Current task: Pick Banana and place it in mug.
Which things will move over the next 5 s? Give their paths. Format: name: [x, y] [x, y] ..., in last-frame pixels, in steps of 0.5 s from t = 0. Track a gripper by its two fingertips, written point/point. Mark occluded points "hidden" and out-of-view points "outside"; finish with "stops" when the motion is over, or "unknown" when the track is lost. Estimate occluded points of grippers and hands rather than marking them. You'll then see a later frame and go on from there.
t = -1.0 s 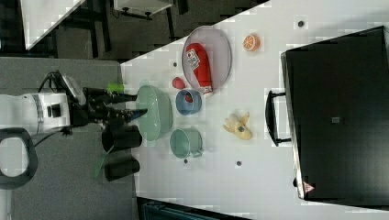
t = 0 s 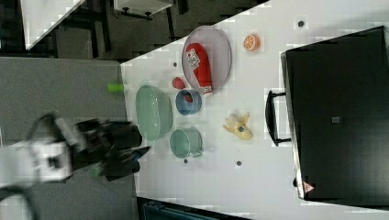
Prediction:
yellow peeled toy banana: [239, 127] [239, 127] [239, 127] [238, 127] [237, 125] [235, 124] [220, 123] [184, 121] [159, 126] [147, 138] [156, 144]
black robot gripper: [132, 125]/[150, 148] [185, 133]/[202, 149] [214, 128]/[231, 139] [222, 119]/[238, 126] [226, 120]/[239, 126] [230, 122]/[239, 125] [218, 122]/[225, 124] [183, 121]/[190, 123] [160, 126]/[166, 128] [147, 139]/[153, 141] [157, 145]/[163, 146]

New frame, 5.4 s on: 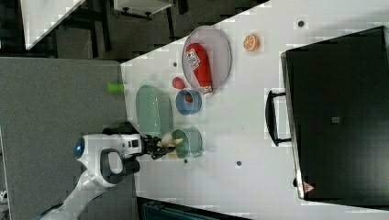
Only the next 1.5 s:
yellow peeled toy banana: [168, 146] [175, 146] [181, 146] [184, 146]
black robot gripper: [170, 146]/[176, 148] [144, 137]/[153, 147] [119, 128]/[130, 145] [105, 123]/[117, 144]

